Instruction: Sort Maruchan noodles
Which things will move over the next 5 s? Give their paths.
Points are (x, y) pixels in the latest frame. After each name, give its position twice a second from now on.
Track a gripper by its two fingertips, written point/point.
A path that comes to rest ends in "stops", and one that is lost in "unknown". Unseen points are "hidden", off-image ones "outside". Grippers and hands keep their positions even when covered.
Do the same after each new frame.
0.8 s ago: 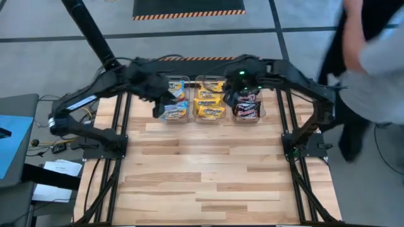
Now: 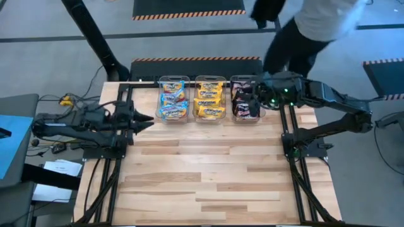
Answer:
robot's left gripper: (155, 118)/(155, 122) (157, 132)/(157, 136) (159, 138)/(158, 142) stops
robot's right gripper: (237, 96)/(241, 90) (243, 105)/(245, 99) (249, 108)/(250, 101) (266, 106)/(266, 98) (266, 117)/(266, 110) (256, 131)/(255, 124) (252, 139)/(251, 133) (250, 141)/(249, 135) stops

